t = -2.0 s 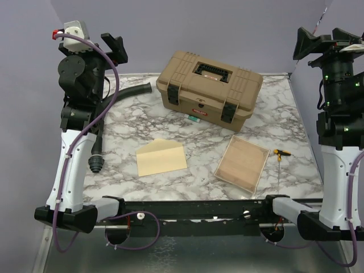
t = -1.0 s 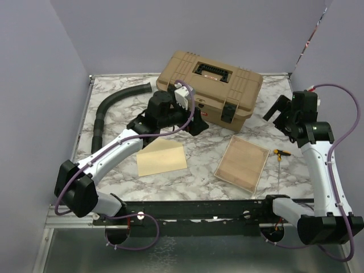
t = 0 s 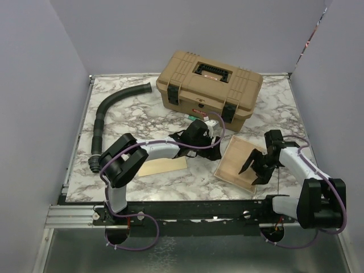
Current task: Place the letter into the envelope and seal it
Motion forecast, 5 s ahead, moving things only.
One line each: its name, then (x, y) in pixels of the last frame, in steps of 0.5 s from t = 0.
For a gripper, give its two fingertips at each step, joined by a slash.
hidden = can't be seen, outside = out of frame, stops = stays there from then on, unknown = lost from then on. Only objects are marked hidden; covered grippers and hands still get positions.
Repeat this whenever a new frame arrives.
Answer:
tan letter sheet: (242, 164) (237, 168) (231, 172) (225, 167) (220, 161) (205, 150) (194, 144) (189, 145) (184, 145) (185, 138) (187, 127)
robot's left gripper: (210, 152)/(221, 157) (211, 153)/(220, 157) (203, 152)/(212, 153) (199, 163)/(204, 163) (196, 160)/(196, 160) (186, 146)/(186, 146) (183, 131)/(183, 131) (181, 131)/(181, 131) (180, 131)/(180, 131) (179, 130)/(179, 130) (171, 102)/(188, 118)
robot's right gripper: (240, 173)/(252, 183) (233, 178)/(241, 185) (220, 182)/(229, 188) (217, 177)/(225, 184) (215, 162)/(225, 168) (215, 120)/(227, 115) (206, 140)/(211, 126) (202, 140)/(210, 126) (200, 142)/(204, 130) (196, 136)/(196, 136) (205, 115)/(205, 115)

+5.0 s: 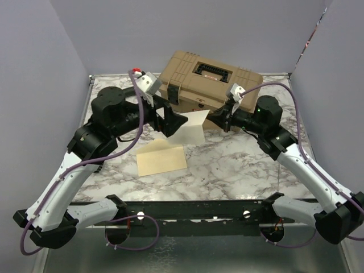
tan letter sheet: (187, 127) (195, 133) (202, 138) (202, 140) (200, 135) (202, 132) (199, 125) (197, 113) (196, 104) (199, 101) (202, 98)
robot's left gripper: (171, 103)/(188, 118) (180, 91)/(195, 106) (187, 117)/(193, 131) (184, 122)/(191, 139) (189, 136)/(189, 138) (188, 137)/(188, 137) (189, 132)/(189, 132) (193, 112)/(193, 112) (196, 114)/(196, 114) (196, 113)/(196, 113) (185, 103)/(198, 114)
robot's right gripper: (205, 116)/(205, 116) (204, 113)/(204, 113) (204, 124)/(204, 124) (204, 127)/(204, 127) (202, 126)/(202, 126) (201, 118)/(205, 102) (225, 93)/(242, 83) (207, 102)/(217, 97) (196, 102)/(198, 99) (199, 105)/(198, 103) (201, 97)/(201, 97)

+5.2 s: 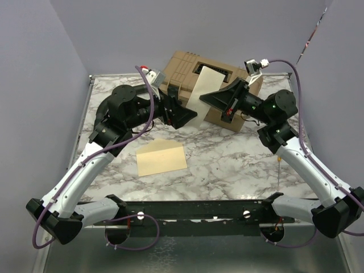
tan letter sheet: (204, 97) (201, 100) (199, 102) (202, 89) (203, 78) (202, 90) (199, 112) (195, 127) (193, 132) (194, 131) (190, 128)
robot's left gripper: (183, 103)/(197, 113) (193, 112)/(196, 117) (193, 120)/(193, 120) (190, 103)/(195, 114) (187, 90)/(187, 90) (189, 93)/(189, 93) (187, 118)/(187, 118) (182, 128)/(182, 128) (179, 135)/(179, 135) (169, 116)/(178, 137) (139, 137)/(158, 133)
robot's right gripper: (200, 96)/(200, 96) (198, 97)/(198, 97) (201, 95)/(199, 93) (208, 77)/(208, 77) (211, 64)/(211, 64) (211, 69)/(211, 64) (212, 90)/(223, 73) (196, 132)/(197, 111) (187, 143)/(186, 132) (188, 131)/(188, 131) (185, 125)/(185, 125)

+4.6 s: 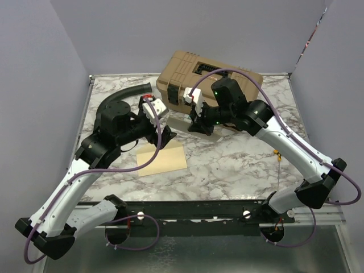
tan letter sheet: (193, 130) (189, 127) (187, 126) (185, 131) (190, 143) (205, 161) (206, 156) (201, 154) (197, 151) (196, 153) (196, 154)
cream envelope: (161, 158) (161, 158) (161, 158) (161, 158) (168, 159) (178, 162) (179, 163) (181, 163) (183, 163) stops
robot's left gripper: (162, 114)/(176, 133) (136, 145)/(154, 136) (132, 167)/(148, 155) (133, 167)/(147, 156) (145, 154)/(159, 148) (160, 145)/(173, 141) (155, 143)/(170, 137) (150, 164)/(161, 158) (163, 152)/(172, 148) (160, 158)/(171, 153) (162, 163)/(169, 159)
robot's right gripper: (188, 130)/(188, 130) (182, 124)/(182, 124) (183, 125)/(183, 125) (177, 127)/(177, 127) (185, 141)/(185, 141) (204, 160)/(204, 160) (203, 154)/(203, 154) (188, 148)/(188, 148) (190, 148)/(190, 148) (196, 153)/(196, 153) (197, 157)/(197, 157)

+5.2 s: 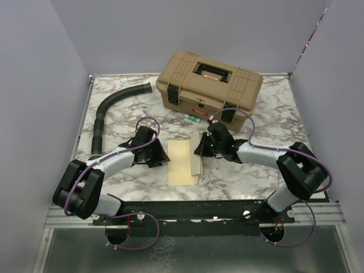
tan letter sheet: (196, 154) (197, 152) (195, 155) (194, 158) (194, 158) (195, 158) (196, 157) (194, 145) (195, 127) (196, 123) (197, 125)
robot's left gripper: (163, 163)/(170, 160) (166, 165)/(170, 162) (168, 166)/(170, 165) (169, 167)/(171, 165) (171, 163)/(172, 161) (169, 165)/(171, 163) (163, 171)/(170, 164) (168, 145)/(182, 138) (187, 132)/(190, 131) (192, 134)/(193, 133) (192, 136)/(192, 136)
robot's right gripper: (195, 152)/(195, 152) (195, 149)/(195, 149) (194, 155)/(194, 155) (192, 156)/(192, 156) (191, 154)/(191, 154) (195, 155)/(195, 155) (195, 156)/(195, 156) (192, 140)/(192, 140) (193, 123)/(193, 123) (193, 118)/(193, 118) (201, 122)/(201, 123)

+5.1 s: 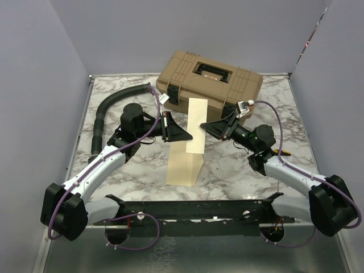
tan letter sheet: (197, 126) (199, 131) (200, 134) (200, 152) (200, 151) (198, 152) (196, 155) (193, 161) (190, 163) (189, 163) (189, 166)
robot's left gripper: (193, 137)/(193, 137) (193, 141)/(193, 141) (189, 141)/(194, 141) (160, 167)/(173, 160) (158, 173)/(169, 166) (162, 172)/(170, 167) (164, 172)/(170, 168) (165, 171)/(167, 169) (168, 146)/(173, 143) (169, 149)/(169, 148) (168, 147)/(168, 147)
robot's right gripper: (201, 125)/(201, 126) (196, 133)/(196, 133) (199, 134)/(199, 134) (200, 155)/(200, 155) (203, 152)/(203, 152) (198, 155)/(198, 155) (192, 156)/(192, 156) (187, 164)/(187, 164) (187, 165)/(187, 165) (186, 165)/(186, 165) (186, 171)/(186, 171)

